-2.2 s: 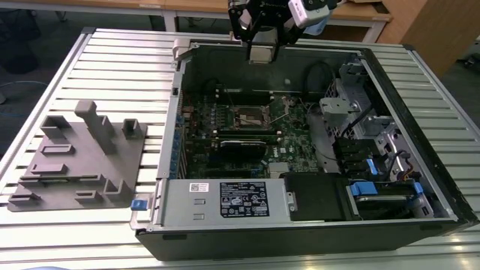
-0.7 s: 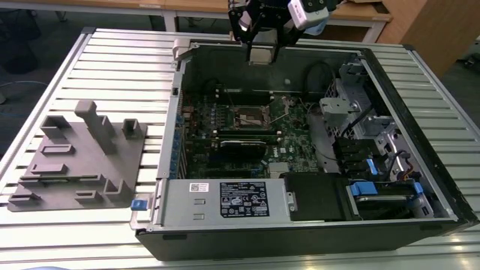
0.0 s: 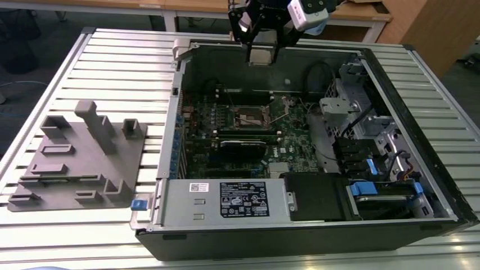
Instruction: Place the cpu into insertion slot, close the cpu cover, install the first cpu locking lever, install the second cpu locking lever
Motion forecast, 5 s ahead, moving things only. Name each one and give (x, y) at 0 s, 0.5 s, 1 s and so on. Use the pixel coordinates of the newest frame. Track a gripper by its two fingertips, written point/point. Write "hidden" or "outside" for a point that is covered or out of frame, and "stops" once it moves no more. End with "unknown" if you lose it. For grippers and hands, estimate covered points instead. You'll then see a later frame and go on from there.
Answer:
silver CPU chip: (260, 56) (260, 57) (260, 58) (260, 58) (260, 58) (260, 59) (260, 60) (260, 62) (259, 64) stops

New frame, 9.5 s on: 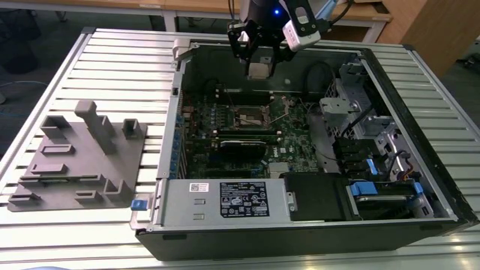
silver CPU chip: (259, 70) (259, 71) (258, 71) (258, 72) (258, 74) (257, 77) (257, 80) (257, 83) (256, 85) stops
gripper: (268, 78)/(248, 77) (268, 79)/(248, 78) (268, 80)/(248, 79) (268, 80)/(248, 79) (268, 81)/(248, 80) (267, 83)/(247, 82) (267, 86)/(247, 85) (266, 89)/(247, 88) (266, 91)/(246, 90) stops

